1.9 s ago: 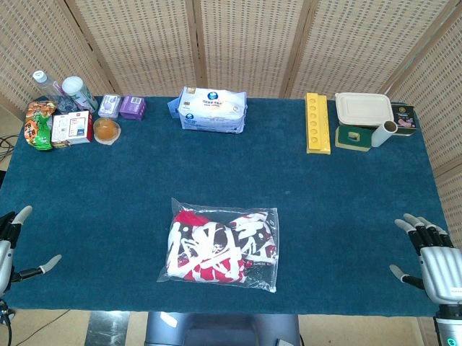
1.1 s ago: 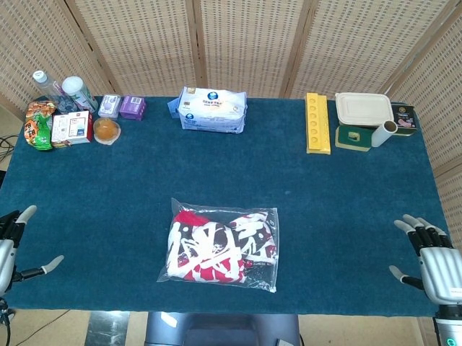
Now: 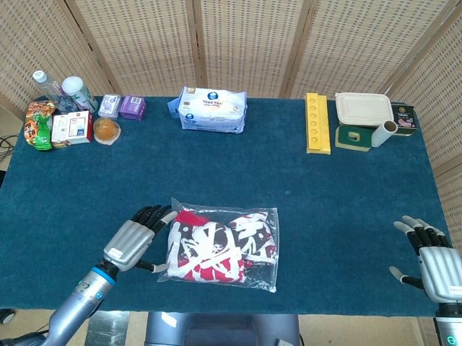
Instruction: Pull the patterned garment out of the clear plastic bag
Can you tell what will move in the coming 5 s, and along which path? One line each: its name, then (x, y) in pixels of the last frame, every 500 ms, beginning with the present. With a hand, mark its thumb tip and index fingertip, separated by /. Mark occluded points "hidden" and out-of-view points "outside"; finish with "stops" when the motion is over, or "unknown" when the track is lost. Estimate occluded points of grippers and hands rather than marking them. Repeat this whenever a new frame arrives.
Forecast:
clear plastic bag: (222, 246) (222, 245) (230, 236) (233, 234) (233, 234) (233, 234) (233, 234) (233, 234) (232, 229) (241, 209) (239, 210)
red, white and black patterned garment: (219, 247) (219, 246) (228, 233) (232, 232) (232, 232) (232, 232) (232, 232) (232, 232) (231, 226) (242, 205) (240, 207)
left robot hand: (167, 266)/(176, 213) (173, 262)/(185, 210) (186, 220)/(199, 169) (183, 215)/(199, 165) (193, 243)/(228, 204) (208, 253)/(252, 224) (221, 255)/(265, 230) (231, 256)/(263, 233) (238, 244)/(256, 224) (236, 221)/(250, 190) (230, 223)/(244, 192)
right robot hand: (390, 267)/(394, 223) (390, 265)/(393, 221) (391, 265)/(396, 221) (389, 264)/(393, 220) (393, 265)/(399, 220) (398, 266)/(405, 221) (402, 267)/(411, 223) (403, 267)/(412, 223) (400, 265)/(407, 222) (391, 256)/(395, 217) (354, 243)/(352, 208)

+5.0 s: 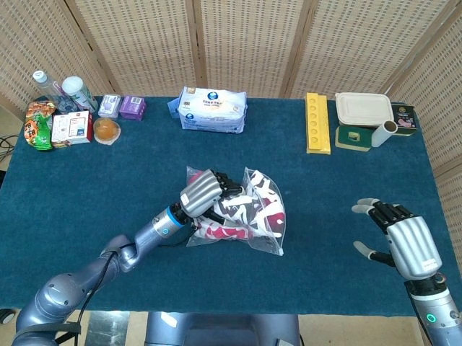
clear plastic bag: (239, 210) (250, 215) (260, 216) (267, 215) (269, 213) (270, 214) (270, 215) (269, 216) (265, 216) (263, 222) (261, 221)
red, white and black patterned garment: (240, 207) (251, 211) (261, 212) (267, 211) (269, 209) (270, 210) (270, 210) (269, 212) (267, 212) (262, 219) (261, 220)
left robot hand: (230, 223)/(244, 192) (244, 229)/(258, 198) (255, 229)/(270, 198) (262, 230)/(277, 199) (266, 227)/(280, 197) (267, 228)/(282, 198) (267, 228)/(282, 199) (266, 231)/(281, 201) (262, 230)/(277, 200) (255, 236)/(283, 197) (236, 224)/(268, 175)
right robot hand: (354, 243)/(352, 208) (329, 247)/(322, 213) (316, 247)/(308, 213) (313, 242)/(305, 207) (313, 242)/(305, 207) (313, 240)/(304, 204) (312, 236)/(305, 204) (310, 230)/(306, 204) (314, 228)/(310, 207) (308, 230)/(302, 206) (312, 229)/(306, 206)

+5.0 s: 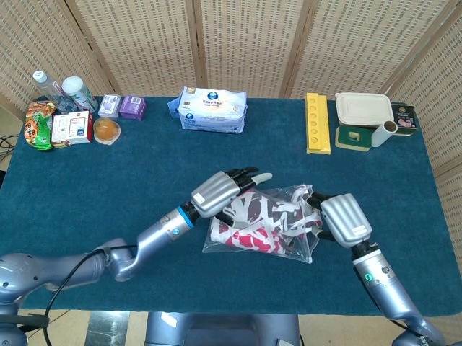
clear plastic bag: (261, 221) (263, 221) (264, 222) (264, 222) (265, 222) (263, 221) (245, 215) (219, 211) (182, 211) (160, 214) (153, 217)
red, white and black patterned garment: (261, 220) (264, 219) (265, 220) (267, 220) (268, 221) (270, 220) (270, 214) (277, 208) (294, 208) (304, 213) (304, 217)
left robot hand: (238, 226)/(271, 175) (200, 203)/(218, 174) (209, 196)/(223, 173) (219, 191)/(230, 173) (223, 190)/(232, 178) (217, 190)/(224, 179) (191, 191)/(194, 181) (161, 189)/(163, 180) (124, 187)/(125, 178) (101, 190)/(97, 178) (91, 200)/(81, 163)
right robot hand: (312, 228)/(305, 205) (319, 231)/(313, 209) (321, 231)/(316, 210) (323, 231)/(318, 210) (325, 231)/(320, 210) (327, 230)/(322, 210) (329, 228)/(326, 209) (338, 222)/(335, 203) (353, 217)/(351, 197) (363, 222)/(362, 200) (375, 233)/(374, 188)

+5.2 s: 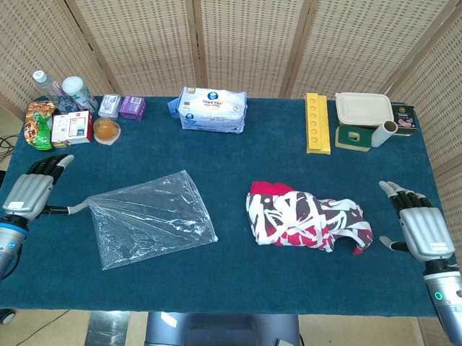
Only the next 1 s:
left robot hand: (86, 205)/(73, 156) (69, 228)/(48, 182) (55, 260)/(24, 211)
right robot hand: (380, 238)/(380, 182) (387, 246)/(390, 190) (391, 253)/(398, 200)

